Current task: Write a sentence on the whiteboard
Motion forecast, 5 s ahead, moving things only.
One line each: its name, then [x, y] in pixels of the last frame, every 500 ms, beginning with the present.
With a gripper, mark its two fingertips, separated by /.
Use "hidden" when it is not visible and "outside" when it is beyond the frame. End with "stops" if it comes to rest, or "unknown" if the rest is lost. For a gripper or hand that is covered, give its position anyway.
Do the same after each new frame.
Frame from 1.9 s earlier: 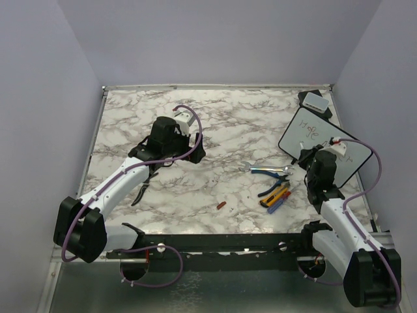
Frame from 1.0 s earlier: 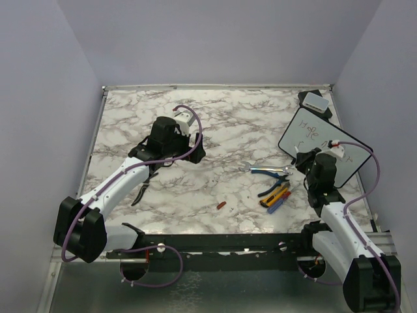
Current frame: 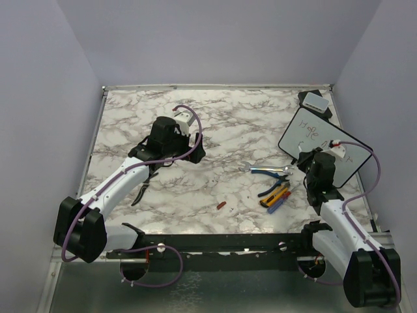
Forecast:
white marker pen: [302, 160] [302, 159] [306, 159] [308, 162] [308, 163] [306, 161] [307, 162] [308, 162] [309, 162] stops
robot's right gripper: [303, 153]/[304, 154] [303, 153]/[304, 153] [307, 152]/[307, 153] [308, 156]/[309, 156] [309, 157]/[310, 157] [307, 155]/[308, 155] [306, 156]/[307, 157] [309, 156]/[310, 157] [308, 157]/[309, 158] [308, 163]/[308, 163] [313, 158]/[314, 158]

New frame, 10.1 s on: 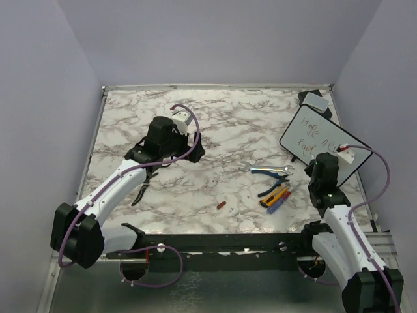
robot's right gripper: [315, 161]/[316, 162] [315, 161]/[316, 161] [316, 161]/[317, 162] [318, 160]/[319, 161] [318, 159]/[319, 160] [316, 160]/[316, 160] [316, 161]/[317, 162] [318, 164]/[319, 165] [320, 161]/[321, 162] [323, 162]/[324, 162] [324, 160]/[325, 160]

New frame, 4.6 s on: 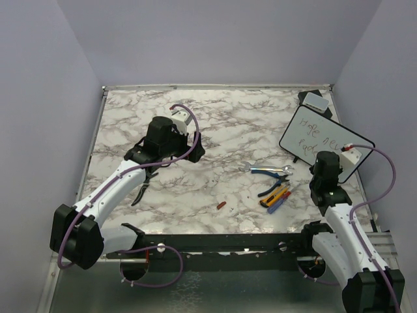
robot's right gripper: [323, 162]/[324, 163] [324, 159]/[325, 160] [322, 159]/[323, 160] [323, 161]/[324, 162] [323, 163]/[323, 163] [324, 161]/[325, 162] [326, 165]/[327, 166] [325, 165]/[326, 165] [326, 164]/[327, 165] [327, 164]/[328, 165] [310, 160]/[311, 160]

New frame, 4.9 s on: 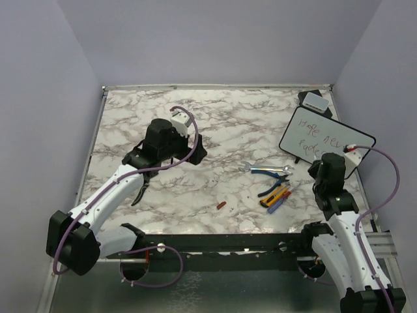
white marker pen: [316, 169] [295, 169] [273, 169] [267, 169] [260, 169] [253, 172] [250, 177] [248, 181] [246, 184] stops
robot's left gripper: [188, 144]/[207, 152] [207, 181]/[224, 192] [214, 202]/[223, 210] [220, 205]/[222, 207] [220, 182]/[220, 182] [216, 181]/[216, 181] [215, 193]/[215, 193] stops
robot's right gripper: [317, 162]/[318, 163] [274, 166]/[275, 167] [268, 165]/[269, 166] [267, 167]/[268, 167] [260, 170]/[260, 170] [248, 173]/[248, 173] [244, 179]/[244, 179] [242, 184]/[242, 184] stops

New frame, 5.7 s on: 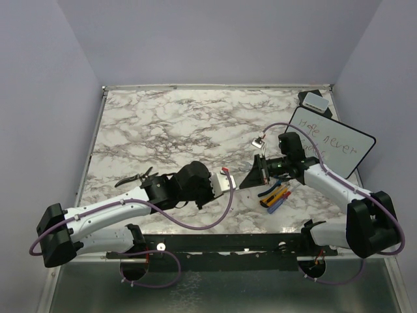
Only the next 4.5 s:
white marker pen: [244, 186] [242, 188] [237, 191] [229, 195] [223, 199] [220, 200] [225, 190] [230, 181] stops
red marker cap: hidden [222, 195] [220, 198] [213, 203] [207, 208] [205, 207] [210, 194] [217, 181] [221, 175] [225, 169]
robot's left gripper: [218, 196]/[218, 196] [220, 198]/[220, 198] [218, 200]/[218, 200] [212, 204]/[212, 204] [205, 209]/[205, 209] [202, 210]/[202, 210] [213, 179]/[220, 193] [179, 151]/[197, 160] [166, 147]/[186, 151] [130, 140]/[154, 137]
robot's right gripper: [240, 187]/[240, 187] [238, 189]/[238, 189] [232, 193]/[232, 193] [224, 197]/[224, 197] [217, 204]/[217, 204] [213, 204]/[213, 204] [227, 182]/[228, 182] [229, 180]/[229, 180] [228, 175]/[239, 177] [262, 138]/[282, 143]

